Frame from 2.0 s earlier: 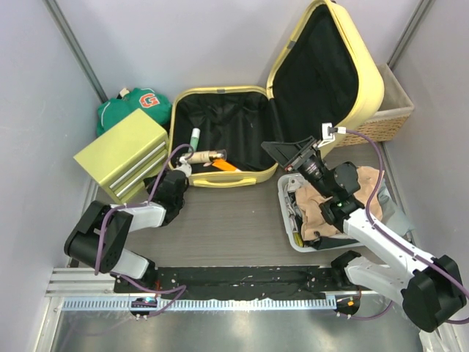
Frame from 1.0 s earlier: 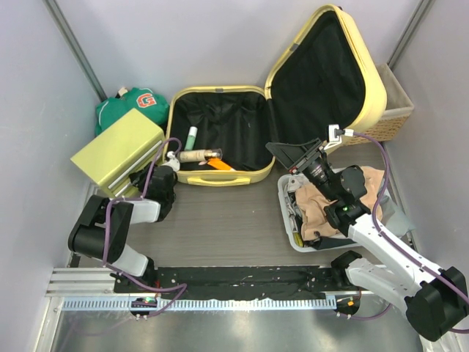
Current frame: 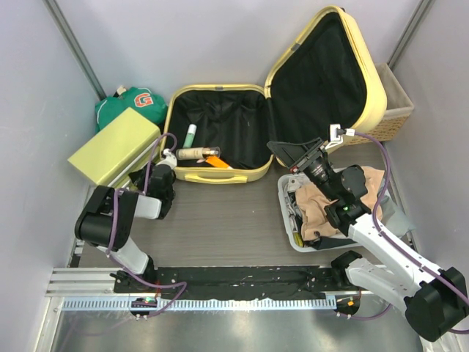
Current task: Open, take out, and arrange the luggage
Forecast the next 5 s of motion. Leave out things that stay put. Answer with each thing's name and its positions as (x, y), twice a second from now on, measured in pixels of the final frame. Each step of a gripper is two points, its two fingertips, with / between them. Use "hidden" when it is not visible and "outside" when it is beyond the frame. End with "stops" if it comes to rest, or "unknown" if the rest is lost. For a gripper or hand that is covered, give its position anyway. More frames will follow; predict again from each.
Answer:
robot's left gripper: (131, 175)/(134, 176) (133, 179)/(135, 180) (114, 185)/(117, 186) (106, 187)/(116, 190) (97, 188)/(110, 189) (112, 164)/(134, 163) (143, 176)/(166, 170) (165, 174)/(175, 171) (176, 173)/(185, 171) (177, 174)/(198, 170) (159, 179)/(183, 169)
robot's right gripper: (270, 142)/(270, 143) (275, 142)/(275, 142) (274, 142)/(275, 143) (271, 144)/(272, 145) (264, 143)/(269, 144) (253, 135)/(269, 134) (259, 153)/(278, 150) (262, 150)/(277, 147) (276, 147)/(284, 145) (278, 146)/(290, 145) (262, 136)/(281, 134)

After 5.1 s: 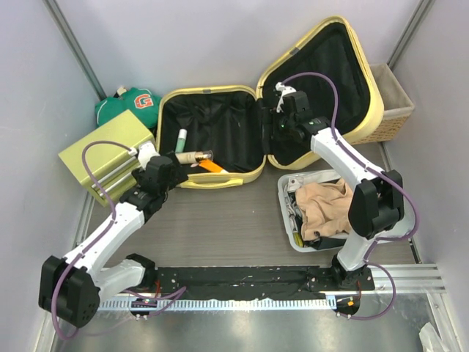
robot's left gripper: (156, 181)/(180, 169) (140, 183)/(158, 164) (131, 193)/(142, 175) (130, 195)/(135, 180) (131, 189)/(136, 175) (122, 182)/(127, 169) (122, 181)/(126, 168) (121, 177)/(124, 168) (126, 183)/(126, 182) (125, 182)/(128, 172) (124, 178)/(128, 165)
robot's right gripper: (261, 134)/(280, 133) (257, 137)/(275, 136) (252, 136)/(269, 135) (252, 139)/(268, 139) (252, 139)/(268, 138) (251, 140)/(267, 139) (251, 137)/(267, 136) (252, 136)/(268, 135) (252, 136)/(268, 136) (252, 139)/(269, 138) (255, 142)/(273, 141)

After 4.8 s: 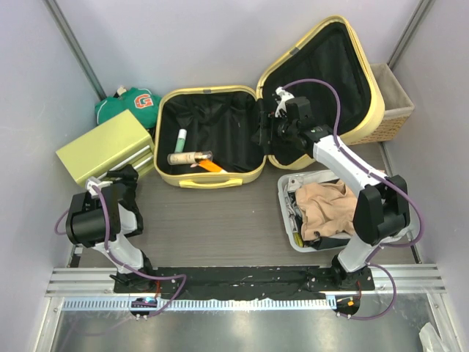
yellow suitcase: (269, 108) (269, 108) (269, 108) (271, 106) (277, 102) (278, 102) (279, 101) (276, 102) (274, 107) (269, 112) (269, 112)
mint green tube: (181, 141) (181, 141) (181, 141) (186, 139) (198, 137) (202, 137) (206, 137) (201, 144) (193, 149) (179, 150) (179, 150)
beige bottle with gold cap: (190, 158) (190, 158) (190, 157) (196, 156) (208, 153) (212, 152) (216, 151) (213, 158) (204, 166) (191, 166) (191, 166)
orange tube: (213, 167) (213, 167) (213, 167) (218, 165) (231, 163) (236, 162) (240, 162) (239, 168) (230, 173) (214, 175) (214, 175)
robot's left gripper: (123, 177)/(127, 165) (126, 177)/(130, 164) (134, 177)/(140, 165) (151, 175)/(159, 163) (167, 171)/(177, 160) (171, 167)/(181, 155) (168, 160)/(181, 149) (163, 171)/(180, 161) (144, 157)/(164, 145) (117, 169)/(135, 152) (76, 178)/(90, 153)
robot's right gripper: (254, 139)/(270, 138) (253, 143)/(272, 139) (268, 140)/(271, 139) (272, 138)/(277, 137) (288, 138)/(293, 136) (292, 137)/(298, 135) (285, 135)/(301, 132) (275, 126)/(295, 121) (248, 130)/(267, 123) (223, 140)/(240, 132) (174, 139)/(189, 132)

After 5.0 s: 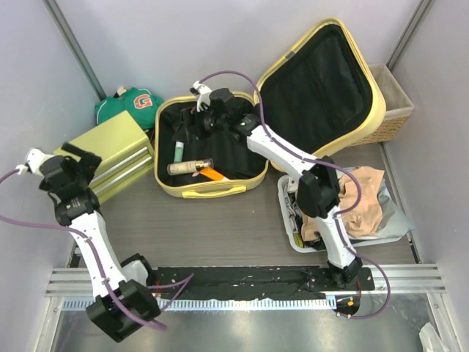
yellow-green drawer box: (105, 157) (105, 157) (105, 157) (105, 157) (105, 157) (105, 157) (105, 162) (107, 174) (110, 181) (110, 182) (111, 187)
robot's left gripper: (76, 178)/(90, 154) (75, 190)/(85, 165) (74, 185)/(83, 164) (85, 135)/(112, 125) (89, 117)/(116, 115) (82, 121)/(107, 116) (82, 137)/(105, 127) (77, 157)/(98, 140) (73, 176)/(94, 157) (77, 149)/(101, 138) (81, 156)/(102, 141)
robot's right gripper: (174, 139)/(189, 132) (146, 138)/(158, 133) (136, 144)/(147, 137) (156, 165)/(167, 158) (165, 165)/(175, 154) (171, 175)/(180, 165) (172, 178)/(182, 168) (173, 178)/(182, 169) (170, 182)/(180, 173) (170, 188)/(179, 179) (169, 190)/(179, 181)

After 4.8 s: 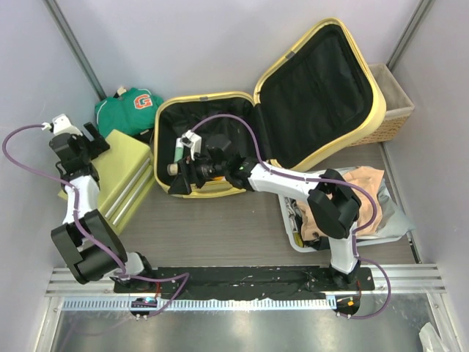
yellow-green drawer box: (110, 182) (113, 195) (115, 203) (114, 205) stops
robot's left gripper: (82, 149)/(104, 138) (80, 176)/(100, 157) (79, 197)/(98, 176) (86, 185)/(108, 166) (93, 175)/(116, 160) (105, 179)/(128, 163) (106, 173)/(128, 157) (106, 171)/(128, 155) (106, 171)/(128, 155) (106, 171)/(127, 156) (102, 168)/(124, 152)
robot's right gripper: (170, 191)/(179, 182) (165, 195)/(175, 186) (157, 212)/(167, 206) (145, 222)/(153, 222) (136, 217)/(145, 217) (133, 222)/(142, 222) (133, 221)/(143, 220) (132, 220)/(143, 220) (132, 220)/(142, 219) (140, 221)/(140, 221) (156, 220)/(160, 220)

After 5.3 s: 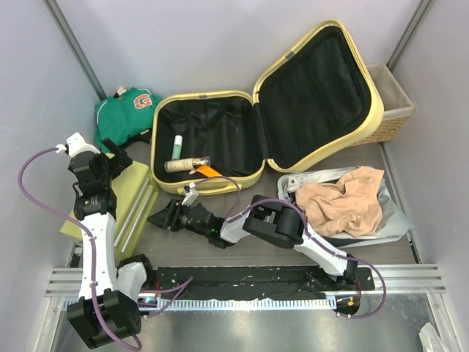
yellow suitcase: (267, 112) (263, 113) (260, 113) stops
yellow-green drawer box: (111, 208) (110, 208) (109, 208) (109, 208) (109, 208) (109, 208) (108, 208) (102, 208) stops
mint green tube: (177, 147) (175, 144) (172, 141) (172, 141) (172, 141) (172, 141) (172, 140) stops
beige bottle with gold cap: (188, 164) (184, 161) (180, 158) (180, 158) (180, 158) (180, 158) (179, 157) (175, 154) stops
orange tube: (210, 172) (205, 169) (200, 166) (200, 166) (200, 166) (200, 166) (199, 165) (196, 164) stops
robot's left gripper: (102, 169)/(124, 153) (102, 169)/(124, 153) (98, 174)/(121, 158) (97, 174)/(120, 158) (91, 175)/(114, 158) (115, 174)/(141, 167) (116, 180)/(144, 180) (112, 178)/(132, 179) (111, 179)/(129, 179) stops
robot's right gripper: (149, 217)/(157, 217) (137, 212)/(146, 212) (133, 213)/(140, 213) (134, 214)/(138, 214) (152, 212)/(152, 212) (156, 211)/(160, 211) (148, 208)/(155, 209) (135, 203)/(141, 204) (128, 205)/(135, 205) (126, 208)/(134, 208) (127, 210)/(130, 210)

